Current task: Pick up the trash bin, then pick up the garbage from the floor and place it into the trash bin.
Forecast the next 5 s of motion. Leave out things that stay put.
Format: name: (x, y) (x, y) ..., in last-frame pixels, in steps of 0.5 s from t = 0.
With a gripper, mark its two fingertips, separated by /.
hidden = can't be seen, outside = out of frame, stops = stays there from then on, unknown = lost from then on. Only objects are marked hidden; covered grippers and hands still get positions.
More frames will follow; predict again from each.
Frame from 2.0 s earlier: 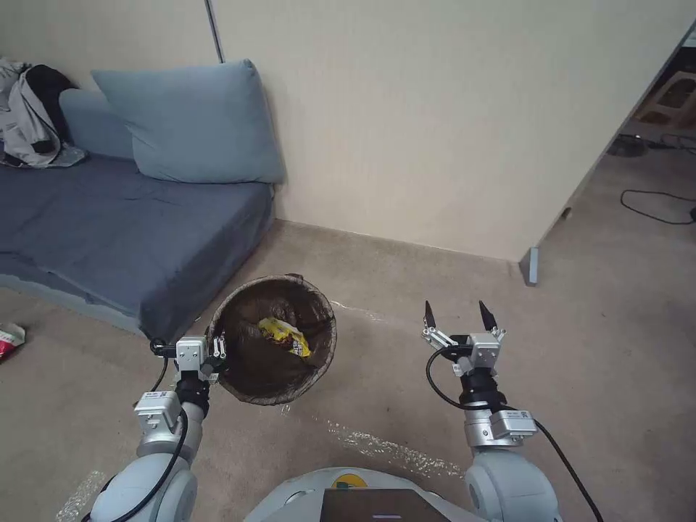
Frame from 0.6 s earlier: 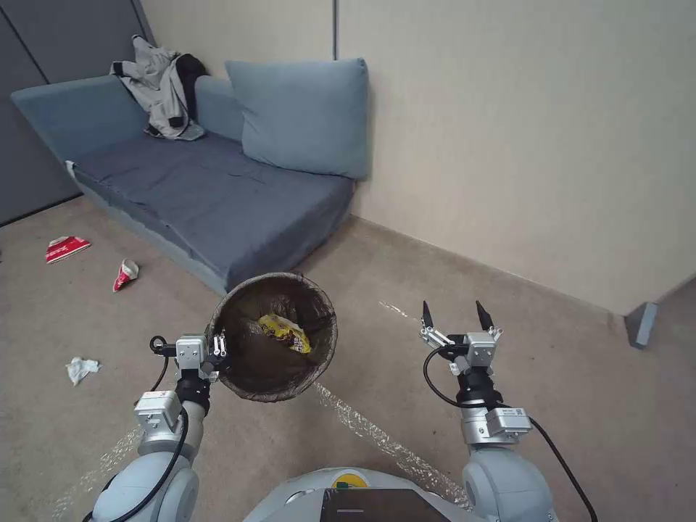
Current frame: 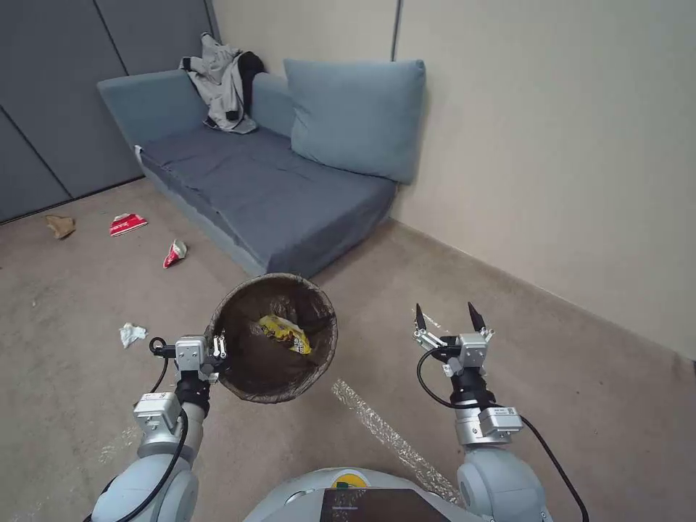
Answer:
crumpled white tissue: (133, 334) (161, 317) (193, 301) (221, 289) (250, 279) (276, 272) (304, 267) (330, 265) (343, 266) (344, 266) (347, 274)
crumpled red and white wrapper: (175, 253) (204, 244) (236, 234) (266, 228) (295, 224) (323, 221) (353, 222) (382, 224) (397, 225) (399, 226) (403, 232)

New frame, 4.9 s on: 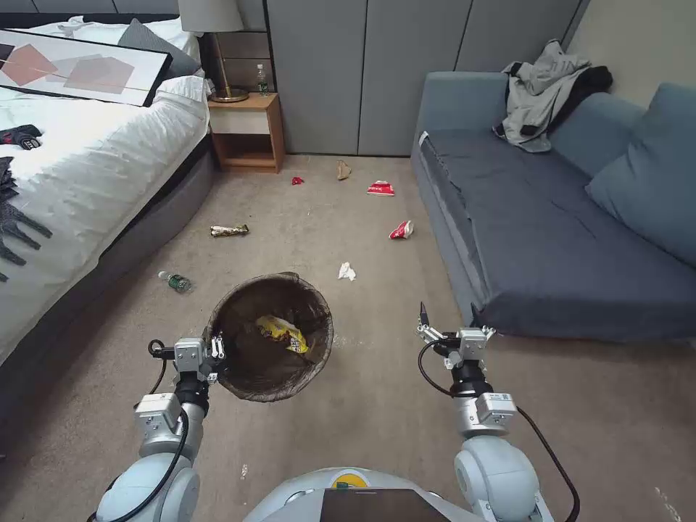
round trash bin with dark liner: (269, 337) (269, 337) (270, 337) (270, 338) (270, 338) (270, 338) (261, 335) (249, 335) (249, 334) (249, 328) (249, 326)
crumpled white tissue: (347, 272) (347, 284) (348, 296) (348, 314) (349, 333) (351, 358) stops
crumpled red and white wrapper: (402, 231) (404, 239) (406, 247) (410, 260) (415, 274) (420, 289) stops
robot's left gripper: (220, 316)/(221, 316) (221, 316)/(221, 316) (221, 316)/(222, 316) (222, 316)/(222, 316) (222, 316)/(222, 316) (221, 317)/(222, 317) (208, 315)/(208, 315) (196, 317)/(196, 317) (196, 315)/(197, 315) (195, 310)/(196, 310) (194, 309)/(195, 309)
robot's right gripper: (470, 306)/(422, 305) (470, 306)/(422, 305) (468, 307)/(421, 306) (466, 308)/(419, 307) (467, 308)/(419, 307) (468, 307)/(420, 306) (454, 298)/(410, 304) (416, 304)/(381, 318) (385, 316)/(356, 332) (371, 333)/(344, 346) (368, 345)/(341, 357)

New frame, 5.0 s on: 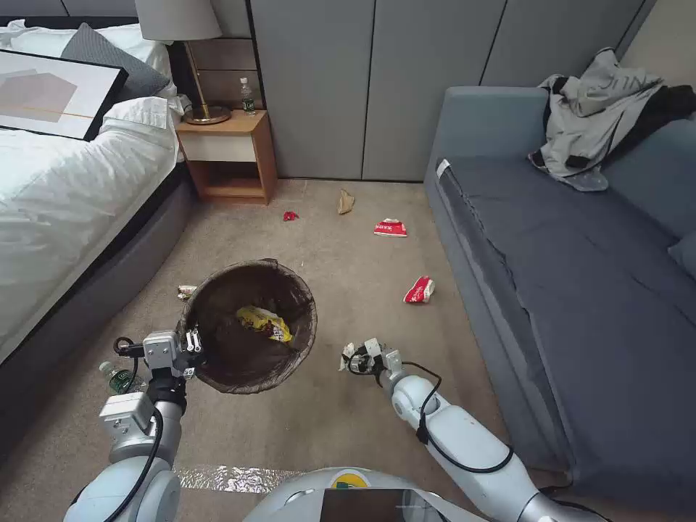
round trash bin with dark liner: (249, 326) (249, 326) (250, 326) (251, 326) (252, 326) (252, 326) (255, 329) (259, 333) (262, 336) (265, 339) (266, 340)
crumpled white tissue: (350, 359) (350, 359) (350, 359) (350, 359) (350, 358) (349, 354) (353, 323) (345, 295) (305, 305) (265, 315) (250, 323)
robot's left gripper: (194, 309)/(195, 309) (195, 308)/(195, 308) (196, 309)/(196, 309) (196, 309)/(196, 309) (198, 308)/(198, 308) (198, 308)/(199, 308) (201, 310)/(201, 310) (204, 312)/(204, 312) (209, 315)/(209, 315) (216, 318)/(216, 318) (215, 317)/(215, 317)
robot's right gripper: (369, 344)/(341, 357) (365, 348)/(338, 361) (363, 351)/(337, 365) (360, 350)/(334, 364) (350, 354)/(336, 362) (343, 357)/(343, 357) (350, 328)/(350, 328) (354, 282)/(354, 282) (327, 239)/(327, 239) (258, 297)/(258, 297) (249, 327)/(240, 341)

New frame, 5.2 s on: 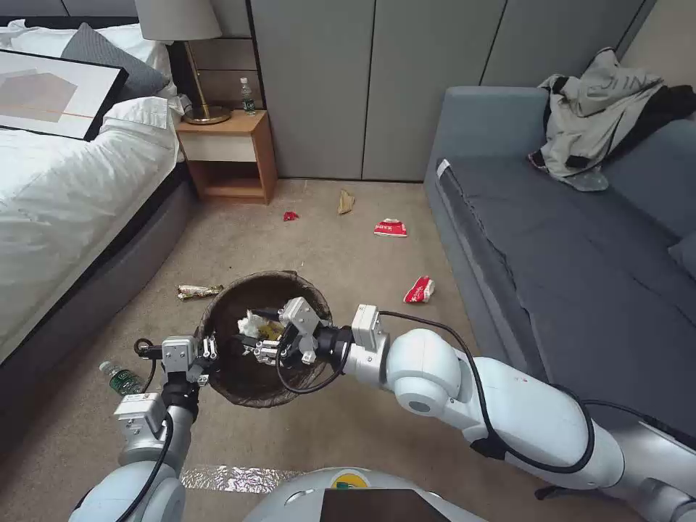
crumpled white tissue: (252, 325) (251, 348) (252, 348) (252, 348) (252, 348) (251, 348) (254, 349) (256, 345) (258, 341) stops
crumpled red and white wrapper: (420, 290) (420, 290) (420, 290) (420, 290) (420, 290) (420, 290) (420, 290) (420, 290) (420, 290) (409, 288) (395, 285)
robot's right gripper: (256, 316)/(237, 342) (271, 305)/(236, 353) (295, 270)/(259, 313) (353, 256)/(318, 285) (398, 269)/(359, 285) (413, 289)/(372, 302) (438, 312)/(395, 320) (460, 324)/(413, 328) (473, 322)/(423, 323) stops

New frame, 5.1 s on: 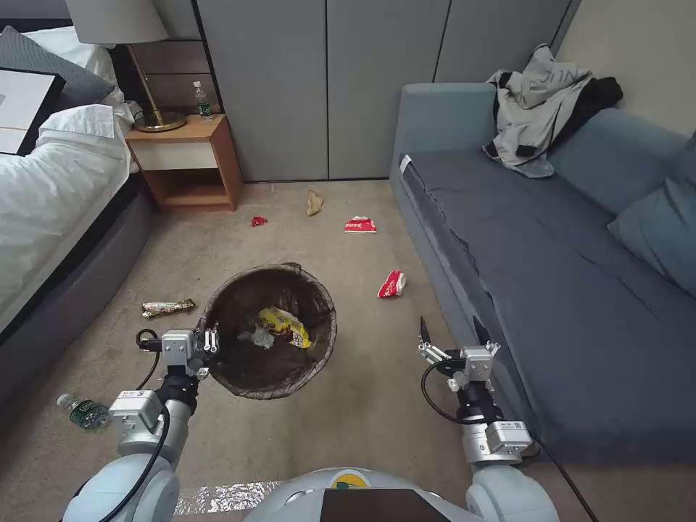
crumpled red and white wrapper: (393, 285) (393, 286) (393, 288) (393, 291) (394, 297) (396, 306) (397, 316) (400, 327) (402, 340) (403, 353) (405, 358)
robot's right gripper: (472, 320)/(422, 321) (468, 319)/(420, 321) (467, 320)/(418, 322) (466, 321)/(418, 322) (466, 321)/(418, 322) (465, 321)/(417, 323) (463, 322)/(415, 324) (461, 321)/(413, 324) (460, 322)/(413, 324) (460, 322)/(413, 324) (450, 335)/(406, 338)

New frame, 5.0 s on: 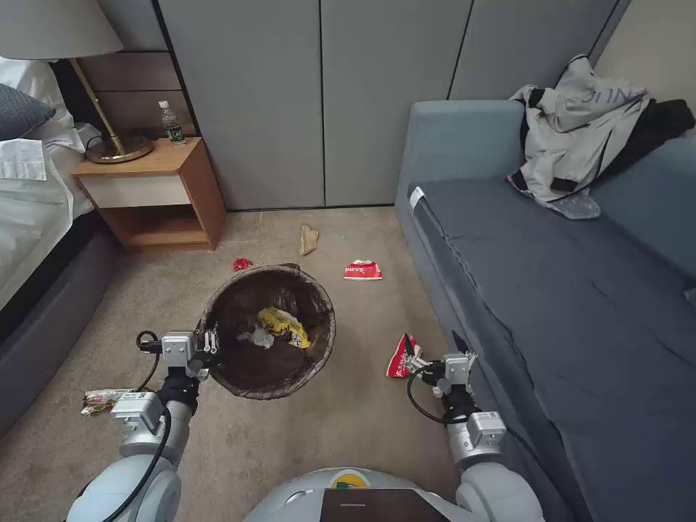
crumpled red and white wrapper: (405, 358) (405, 358) (405, 358) (405, 358) (405, 358) (405, 358) (405, 358) (403, 358) (404, 355) (403, 333) (395, 286)
robot's right gripper: (450, 335)/(406, 338) (427, 336)/(387, 341) (420, 335)/(384, 338) (423, 349)/(389, 349) (421, 352)/(388, 350) (425, 354)/(393, 348) (423, 358)/(392, 350) (419, 360)/(398, 353) (411, 359)/(407, 357) (409, 339)/(408, 339) (403, 282)/(402, 282)

